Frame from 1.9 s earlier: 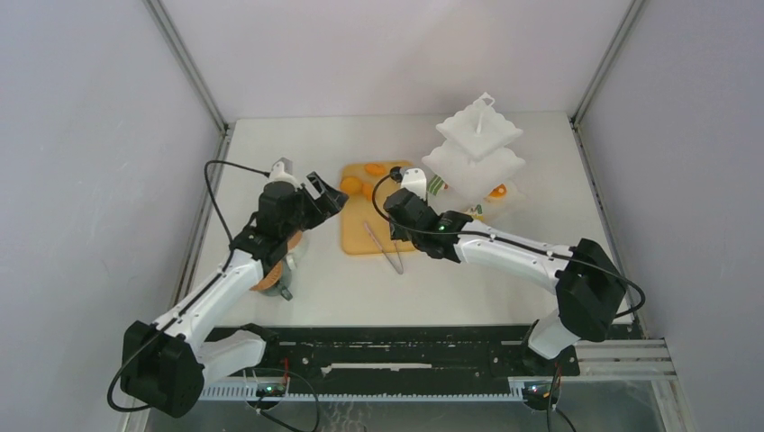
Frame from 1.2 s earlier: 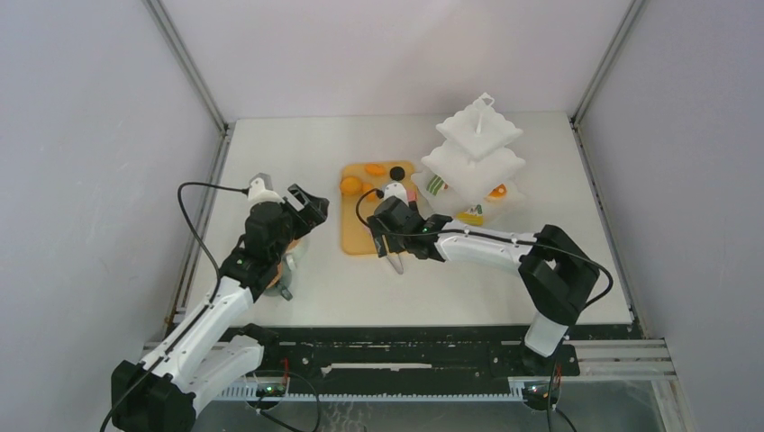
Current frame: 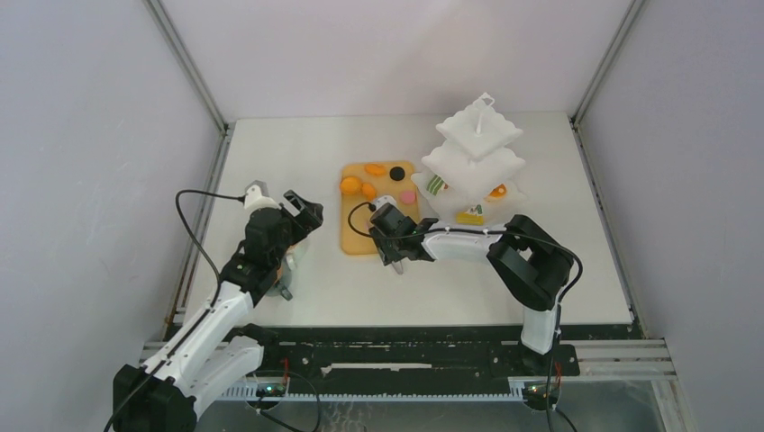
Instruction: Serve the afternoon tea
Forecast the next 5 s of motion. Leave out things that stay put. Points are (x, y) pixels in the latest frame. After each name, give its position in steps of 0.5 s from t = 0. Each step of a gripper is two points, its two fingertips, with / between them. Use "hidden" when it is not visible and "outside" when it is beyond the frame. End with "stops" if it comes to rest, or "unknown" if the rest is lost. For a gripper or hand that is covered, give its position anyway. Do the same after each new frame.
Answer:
pink-tipped metal tongs: (388, 246) (388, 246) (389, 246) (391, 246) (392, 246) (392, 245) (392, 238) (384, 206) (384, 218) (381, 214) (379, 212)
left gripper: (288, 191)/(322, 206) (287, 191)/(323, 205) (289, 189)/(323, 206) (287, 189)/(321, 204) (286, 189)/(321, 204) (288, 189)/(321, 206) (292, 188)/(324, 206) (297, 168)/(330, 188) (302, 161)/(334, 181) stops
right gripper: (384, 265)/(399, 260) (393, 255)/(407, 251) (393, 253)/(411, 248) (385, 264)/(405, 256) (389, 262)/(403, 257) (391, 260)/(403, 256) (392, 252)/(404, 247) (384, 219)/(397, 217) (382, 230)/(395, 226) (377, 225)/(390, 221) (376, 223)/(389, 220)

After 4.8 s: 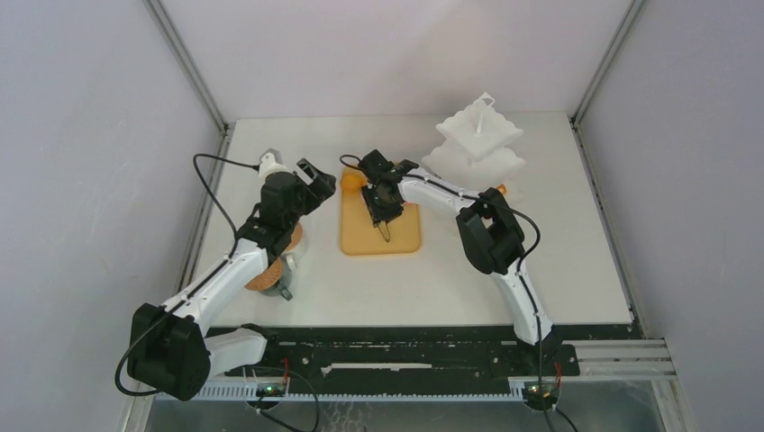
pink-tipped metal tongs: (378, 214) (380, 211) (378, 206) (379, 201) (385, 205) (392, 218) (400, 232) (405, 237) (430, 219) (440, 207) (444, 192)
orange fish-shaped pastry: (366, 184) (366, 180) (366, 176) hidden hidden hidden hidden hidden (423, 181) hidden hidden
right gripper: (375, 224)/(388, 221) (377, 222)/(391, 218) (375, 217)/(388, 213) (376, 212)/(389, 208) (383, 214)/(396, 212) (390, 227)/(404, 224) (398, 240)/(412, 237) (402, 246)/(417, 243) (425, 230)/(439, 229) (435, 217)/(449, 216) (439, 201)/(453, 201)

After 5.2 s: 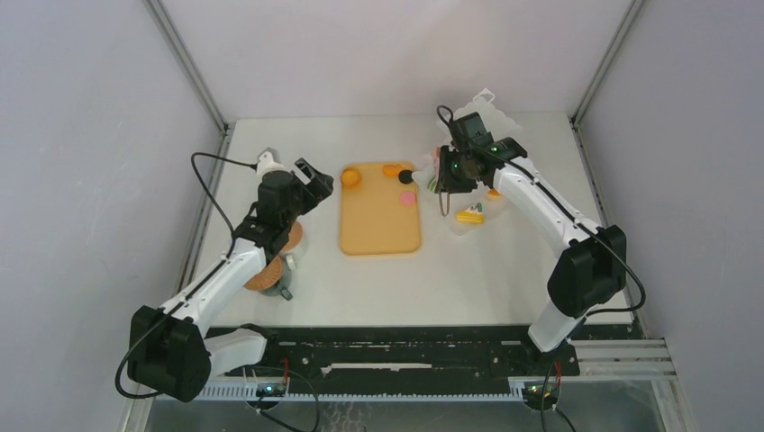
pink-tipped metal tongs: (442, 184) (444, 180) (452, 183) (454, 182) (454, 182) (445, 186) (415, 197) (377, 205) (375, 219) (376, 215) (372, 210)
left gripper: (301, 159)/(333, 179) (302, 158)/(333, 178) (303, 158)/(334, 179) (303, 158)/(334, 179) (303, 158)/(334, 179) (302, 157)/(333, 178) (302, 155)/(334, 176) (305, 155)/(337, 178) (313, 170)/(344, 196) (334, 203)/(359, 231) (342, 215)/(358, 240)
right gripper: (438, 192)/(451, 192) (439, 190)/(452, 190) (444, 192)/(461, 193) (444, 192)/(462, 194) (444, 193)/(462, 195) (435, 198)/(454, 199) (408, 209)/(427, 208) (375, 216)/(393, 211) (372, 228)/(389, 221) (372, 224)/(389, 215) (371, 218)/(386, 210)

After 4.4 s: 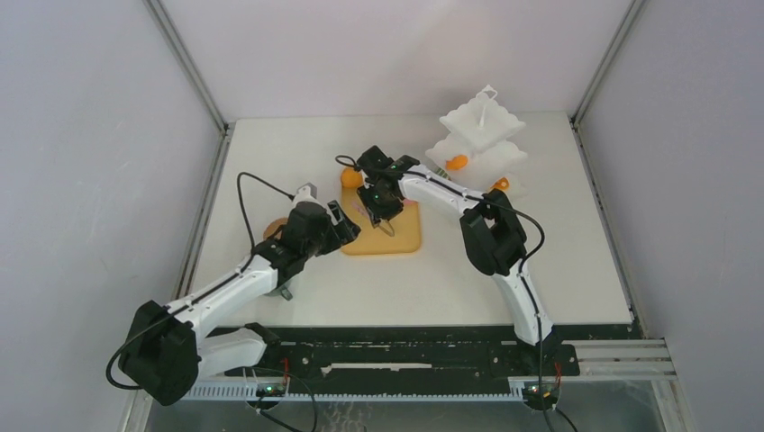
pink-tipped metal tongs: (376, 216) (372, 211) (369, 205) (368, 202) (372, 204) (371, 200) (366, 202) (362, 205) (365, 211) (373, 219) (379, 218)
yellow tray: (380, 209) (380, 209) (380, 209) (380, 209) (380, 209) (380, 211) (378, 218) (376, 224) stops
pink round cookie: (407, 198) (407, 198) (407, 198) (407, 198) (407, 198) (406, 200) (405, 207) (405, 213) stops
left gripper: (333, 202)/(359, 230) (341, 213)/(358, 238) (348, 224)/(357, 246) (351, 225)/(357, 245) (349, 234)/(354, 247) (347, 245)/(352, 254) (344, 255)/(349, 264) (341, 261)/(346, 270) (340, 263)/(345, 271) (341, 262)/(346, 272) (338, 257)/(346, 273)
right gripper: (372, 224)/(389, 216) (371, 219)/(386, 211) (369, 214)/(384, 205) (367, 211)/(382, 204) (371, 211)/(387, 205) (370, 209)/(385, 202) (365, 210)/(380, 203) (362, 214)/(377, 208) (365, 221)/(379, 215) (374, 229)/(387, 223) (382, 230)/(395, 224)

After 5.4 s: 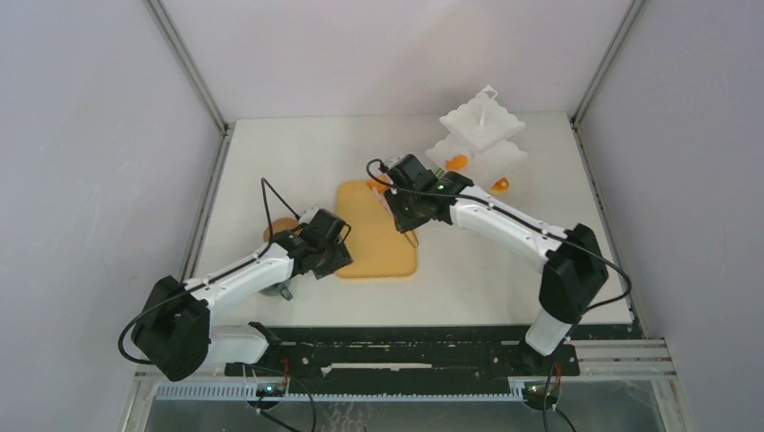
pink-tipped metal tongs: (396, 218) (441, 215) (482, 212) (499, 204) (501, 194) (499, 183) (496, 177) (495, 174) (493, 175) (489, 182) (473, 190)
round orange bun: (378, 185) (430, 177) (480, 170) (504, 166) (507, 160) (503, 150) (499, 151) (497, 152) (494, 155) (489, 158) hidden
left gripper: (340, 240)/(351, 261) (343, 232)/(354, 254) (345, 224)/(356, 248) (346, 224)/(357, 248) stops
right gripper: (400, 233)/(413, 228) (440, 232)/(454, 230) (477, 230)/(491, 232) (492, 219)/(506, 222) (494, 207)/(508, 210) (490, 195)/(505, 197) (488, 188)/(503, 190) (488, 184)/(504, 186) (487, 184)/(504, 187) (483, 191)/(501, 195) (469, 204)/(487, 206)

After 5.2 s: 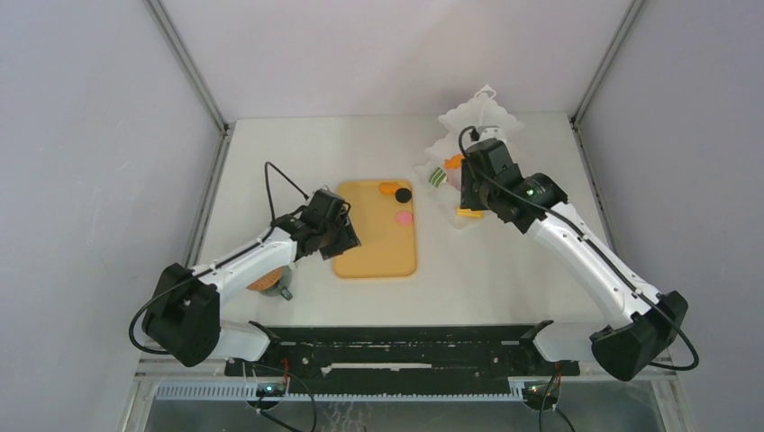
pink-tipped metal tongs: (466, 192) (419, 216) (409, 221) (409, 218) (407, 222) (399, 224) (392, 220) (399, 221) (407, 235) stops
right gripper: (463, 209)/(481, 210) (421, 230)/(438, 227) (405, 233)/(421, 230) (405, 226)/(421, 223) (402, 232)/(419, 228) (397, 236)/(413, 232) (393, 233)/(409, 229) (400, 232)/(416, 229) (407, 245)/(422, 240) (406, 249)/(421, 244) (406, 253)/(420, 247)

